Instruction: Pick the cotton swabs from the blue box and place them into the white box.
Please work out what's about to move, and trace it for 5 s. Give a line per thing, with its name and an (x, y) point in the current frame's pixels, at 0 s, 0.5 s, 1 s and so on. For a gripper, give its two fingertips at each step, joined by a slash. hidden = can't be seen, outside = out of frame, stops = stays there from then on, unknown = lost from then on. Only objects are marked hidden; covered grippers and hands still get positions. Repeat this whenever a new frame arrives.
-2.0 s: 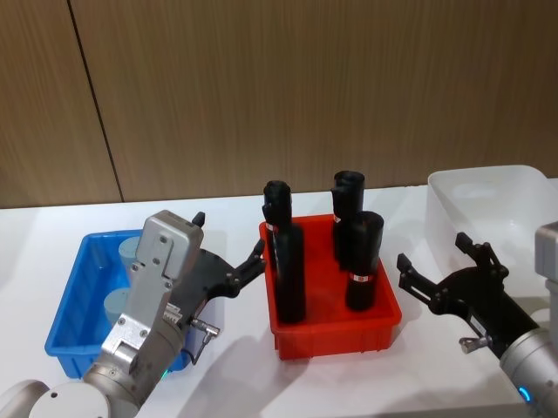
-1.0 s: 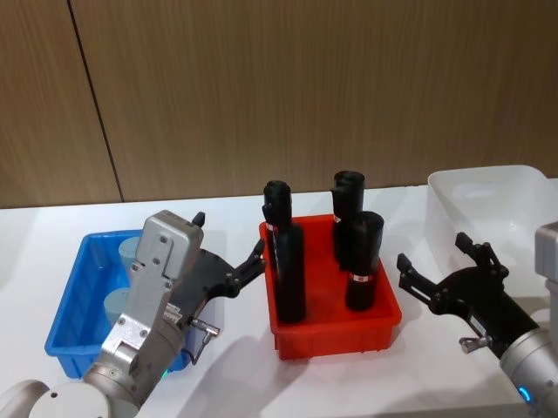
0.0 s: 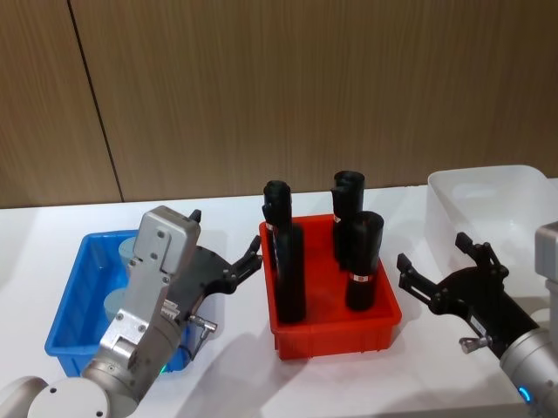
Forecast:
cotton swab jar with blue lid: (126, 315) hidden hidden (126, 315) (126, 315) (126, 315) (126, 315) (132, 301) (139, 282) (147, 264) (192, 240)
robot's left gripper: (197, 220)/(253, 245) (174, 225)/(231, 242) (141, 238)/(197, 245) (111, 261)/(166, 260) (93, 288)/(147, 285) (91, 310)/(143, 307) (96, 309)/(147, 308) (104, 305)/(139, 305) (104, 301)/(138, 301) (122, 253)/(157, 256) (164, 205)/(198, 215)

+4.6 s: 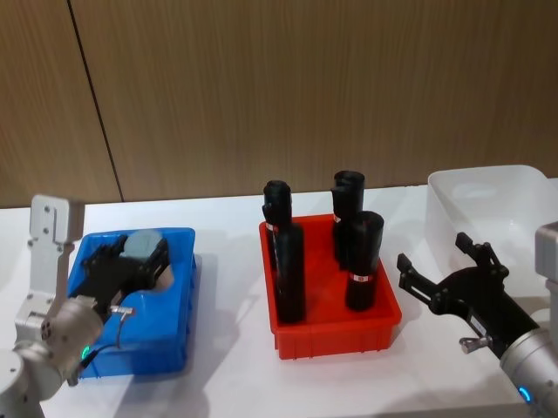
cotton swab jar with blue lid: (148, 260) (203, 235) (258, 210) (308, 189) (331, 185) (339, 183) stops
robot's left gripper: (130, 242)/(164, 247) (176, 198)/(209, 209) (237, 172)/(268, 186) (297, 158)/(325, 174) (318, 154)/(345, 170) (324, 153)/(352, 168) stops
robot's right gripper: (401, 257)/(457, 237) (401, 257)/(457, 237) (401, 257)/(457, 237) (401, 257)/(457, 237) (397, 259)/(453, 237) (388, 264)/(439, 238) (380, 257)/(428, 230) (375, 249)/(423, 222) (361, 243)/(408, 215) (343, 232)/(388, 202) (327, 224)/(372, 193)

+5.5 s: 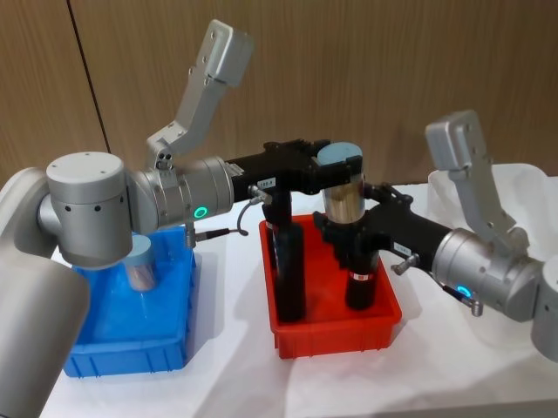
cotton swab jar with blue lid: (342, 183) (340, 182) (340, 177) (340, 173) (355, 174) (387, 173) (439, 168) (485, 175) (500, 231) (514, 279) (526, 295)
robot's right gripper: (315, 215)/(356, 186) (314, 204)/(342, 184) (311, 197)/(339, 178) (312, 194)/(340, 175) (324, 194)/(352, 177) (361, 189)/(390, 174) (414, 181)/(444, 169) (460, 187)/(492, 178) (486, 213)/(516, 207) (486, 226)/(533, 217) (491, 212)/(540, 201)

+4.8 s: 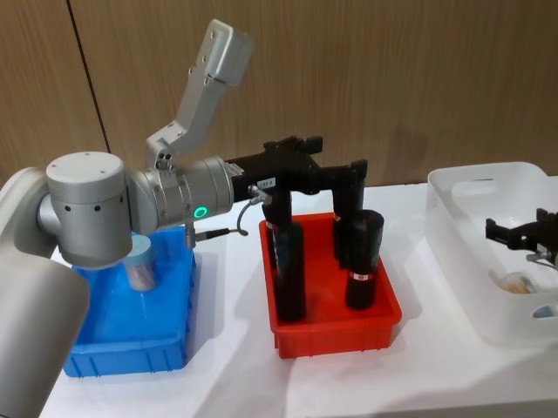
robot's left gripper: (319, 148)/(361, 172) (319, 148)/(361, 172) (319, 148)/(361, 172) (297, 163)/(341, 189) (262, 185)/(309, 212) (231, 203)/(283, 231) (205, 220)/(261, 246) stops
robot's right gripper: (489, 220)/(537, 211) (497, 193)/(549, 183) (511, 174)/outside (487, 191)/(543, 178) (442, 223)/(498, 206) (406, 253)/(462, 233) (401, 257)/(457, 237) (401, 255)/(456, 235) (391, 252)/(444, 231) (363, 263)/(409, 238) (345, 269)/(385, 242)

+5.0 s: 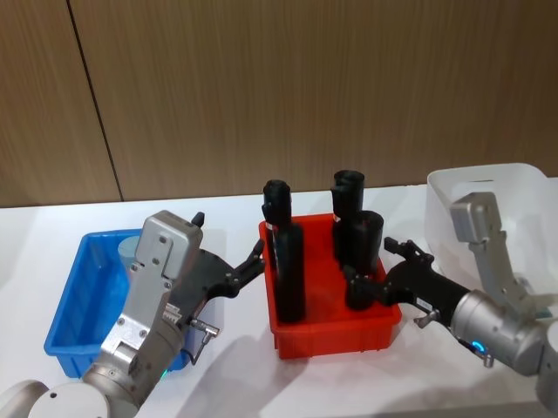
black garbage bag roll: (364, 260) (364, 260) (364, 259) (362, 257) (360, 254) (362, 239) (379, 191) (420, 152) (474, 154) (509, 176) (524, 203)
robot's right gripper: (345, 269)/(385, 242) (350, 260)/(388, 237) (356, 252)/(394, 231) (349, 243)/(385, 223) (345, 234)/(367, 221) (347, 216)/(365, 205) (368, 166)/(390, 155) (412, 128)/(439, 118) (467, 126)/(495, 118) (508, 151)/(537, 145) (517, 174)/(545, 169)

